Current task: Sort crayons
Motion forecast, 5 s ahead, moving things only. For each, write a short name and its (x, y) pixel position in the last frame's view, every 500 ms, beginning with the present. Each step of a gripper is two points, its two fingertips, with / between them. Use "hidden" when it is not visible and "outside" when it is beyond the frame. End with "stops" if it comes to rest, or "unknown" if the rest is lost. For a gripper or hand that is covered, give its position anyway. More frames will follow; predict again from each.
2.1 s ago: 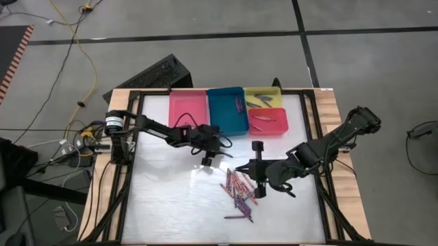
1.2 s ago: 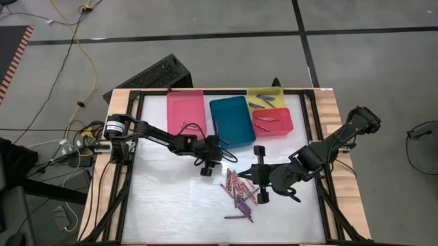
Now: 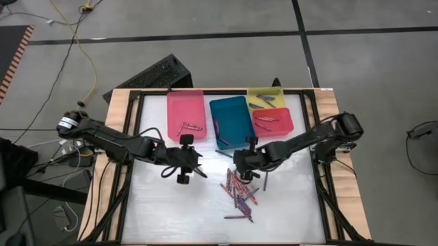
robot's left gripper: (203, 156)/(202, 163) (200, 159)/(200, 166) (197, 162)/(197, 169) (195, 162)/(194, 169) (194, 163)/(194, 170) (194, 165)/(194, 172) stops
robot's right gripper: (239, 157)/(239, 157) (234, 148)/(234, 148) (225, 141)/(225, 141) (221, 146)/(221, 146) (224, 157)/(225, 151) (225, 157)/(227, 152) (226, 157)/(226, 157) (224, 153)/(224, 153) (254, 116)/(254, 116) (268, 101)/(268, 100) (263, 97)/(263, 97)

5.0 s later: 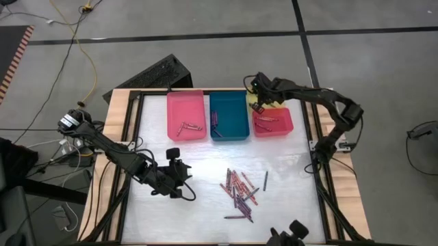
robot's left gripper: (192, 168)/(192, 175) (192, 168)/(193, 175) (192, 170)/(192, 177) (188, 178)/(189, 186) (188, 179)/(189, 186) (188, 178)/(188, 185) (186, 168)/(188, 174) (190, 171)/(191, 178) (190, 171)/(191, 178) (190, 172)/(191, 179) (182, 155)/(183, 162)
robot's right gripper: (263, 97)/(263, 97) (262, 96)/(263, 95) (252, 102)/(254, 99) (231, 146)/(231, 142) (232, 145)/(232, 142) (229, 136)/(229, 133) (224, 152)/(224, 148) (249, 179)/(250, 176) (249, 179)/(251, 176) (248, 180)/(251, 173) (253, 159)/(259, 150)

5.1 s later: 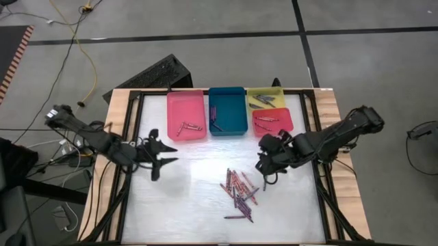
pink crayon: (248, 180) (248, 180) (248, 180) (248, 180) (249, 180) (249, 180) (250, 179) (250, 179) (250, 180) (250, 180) (229, 158)
robot's right gripper: (258, 155)/(264, 147) (251, 172)/(256, 164) (245, 181)/(250, 173) (247, 178)/(252, 171) (250, 174)/(253, 171) (251, 172)/(251, 172) (247, 170)/(248, 170) (245, 179)/(251, 172) (248, 181)/(253, 176) (250, 175)/(250, 175) (233, 160)/(233, 160)

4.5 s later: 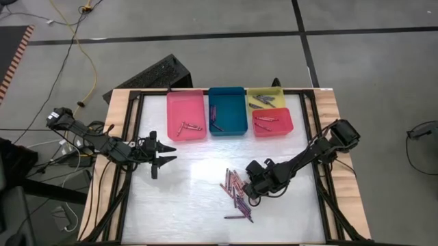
gray crayon: hidden hidden (249, 162) (248, 155) (247, 144) hidden hidden hidden hidden hidden hidden
pink crayon: (250, 180) (229, 158) (208, 136) (198, 125) (196, 122) stops
robot's right gripper: (250, 175)/(250, 175) (233, 160)/(233, 160) (204, 130)/(204, 130) (189, 126)/(189, 126) (193, 120)/(195, 118) (207, 135)/(208, 132) (249, 150)/(250, 147) (250, 146)/(251, 141) (247, 143)/(247, 135) stops

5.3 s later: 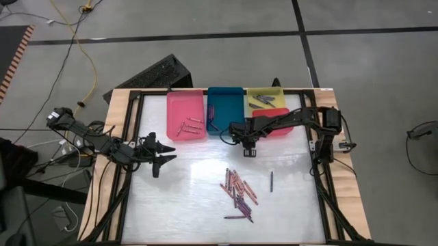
robot's right gripper: (247, 144)/(247, 139) (247, 144)/(247, 143) (249, 153)/(249, 152) (250, 131)/(250, 131) (267, 100)/(268, 100) (267, 97)/(267, 97) (262, 100)/(262, 100) (260, 100)/(263, 97) (248, 96)/(250, 92) (261, 128)/(264, 124) (277, 165)/(282, 163)

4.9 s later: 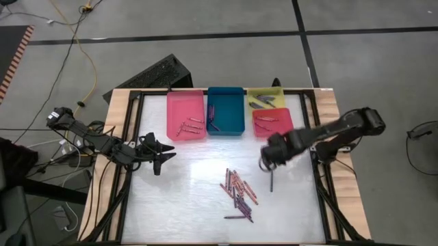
robot's left gripper: (175, 148)/(176, 153) (175, 148)/(176, 153) (175, 148)/(176, 153) (175, 148)/(176, 153) (174, 147)/(176, 151) (174, 147)/(176, 152) (176, 151)/(178, 155) (174, 152)/(174, 157) (165, 145)/(166, 150) stops
robot's right gripper: (278, 158)/(283, 155) (275, 177)/(280, 175) (273, 175)/(278, 174) (273, 183)/(278, 180) (276, 182)/(278, 181) (265, 170)/(266, 170) (244, 152)/(244, 152) (237, 122)/(237, 122) (257, 96)/(257, 96) (260, 86)/(260, 86) (261, 91)/(261, 91)

